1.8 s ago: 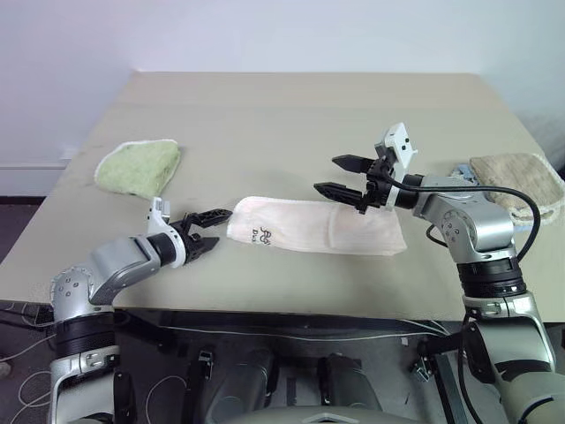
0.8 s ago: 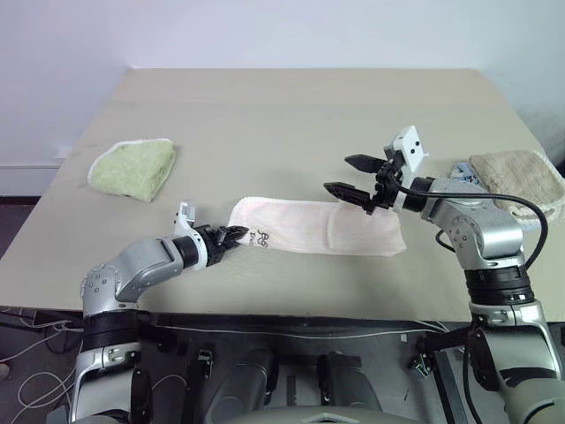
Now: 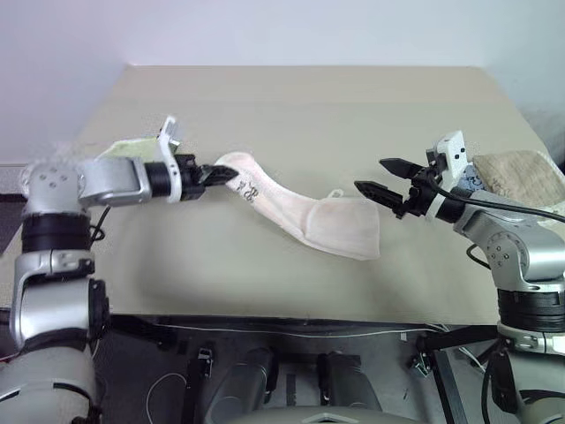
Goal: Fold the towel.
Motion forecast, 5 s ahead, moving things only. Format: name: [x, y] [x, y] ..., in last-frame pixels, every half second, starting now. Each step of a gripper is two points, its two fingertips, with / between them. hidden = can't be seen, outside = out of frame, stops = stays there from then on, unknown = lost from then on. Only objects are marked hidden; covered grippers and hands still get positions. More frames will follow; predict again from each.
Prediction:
pink towel: [307, 215] [323, 217] [332, 219] [336, 224] [335, 223] [333, 222] [329, 223] [326, 223] [328, 224] [330, 225] [333, 225]
left gripper: [238, 172]/[235, 176] [316, 182]/[312, 185] [361, 218]/[358, 221] [373, 237]/[369, 239] [329, 201]/[329, 207] [305, 186]/[306, 188] [305, 203]/[306, 206] [305, 221]/[306, 223] [306, 209]/[302, 217] [312, 209]/[301, 224] [312, 209]/[296, 229]
right gripper: [379, 161]/[354, 183] [412, 151]/[383, 169] [454, 152]/[418, 163] [459, 155]/[421, 165] [407, 162]/[387, 170] [361, 174]/[357, 178] [347, 192]/[339, 198] [333, 209]/[322, 217] [357, 190]/[341, 199] [378, 192]/[359, 199] [398, 196]/[377, 201]

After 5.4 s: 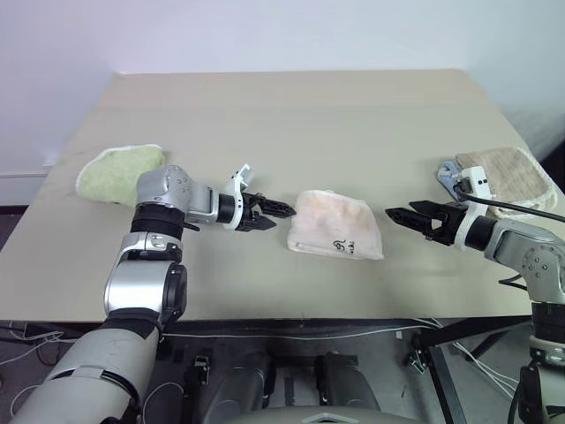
pink towel: [335, 225] [350, 228] [359, 228] [360, 225] [360, 225] [333, 188] [222, 133] [82, 100] [83, 124] [99, 137] [90, 157]
left gripper: [296, 213]/[276, 224] [338, 222]/[318, 233] [354, 224]/[336, 232] [353, 219]/[339, 225] [343, 220]/[337, 223] [320, 179]/[315, 183] [221, 120]/[217, 125] [88, 88]/[86, 96] [82, 113]/[81, 121] [94, 131]/[92, 139] [84, 164]/[89, 175]
right gripper: [409, 203]/[385, 210] [412, 202]/[388, 210] [417, 200]/[391, 208] [420, 198]/[393, 206] [423, 197]/[395, 205] [422, 195]/[395, 203] [402, 190]/[376, 198] [369, 182]/[347, 191] [364, 184]/[343, 195] [367, 187]/[345, 200] [371, 187]/[350, 200]

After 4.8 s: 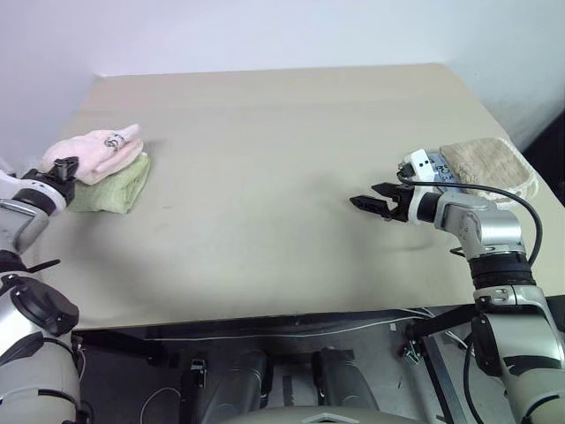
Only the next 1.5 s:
pink towel: [93, 156] [97, 158] [106, 159] [109, 160]
left gripper: [87, 159]/[87, 167] [105, 174]/[113, 180] [136, 188]/[148, 188] [169, 190]/[194, 205]

